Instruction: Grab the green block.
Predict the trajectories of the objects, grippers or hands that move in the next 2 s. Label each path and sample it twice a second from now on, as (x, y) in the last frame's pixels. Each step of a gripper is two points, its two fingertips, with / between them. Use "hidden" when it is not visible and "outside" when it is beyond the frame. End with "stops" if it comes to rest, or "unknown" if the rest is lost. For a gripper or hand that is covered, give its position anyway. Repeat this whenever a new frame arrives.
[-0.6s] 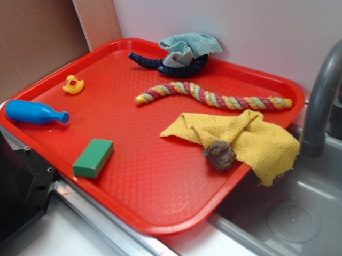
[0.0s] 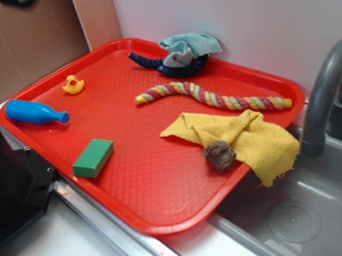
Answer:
green block: (94, 158) (94, 158) (96, 159) (90, 145) (85, 131)
robot's right gripper: (6, 7)/(36, 12) (64, 113)/(104, 117) (98, 153)/(134, 165) (95, 163)/(129, 176) (95, 150)/(118, 162)

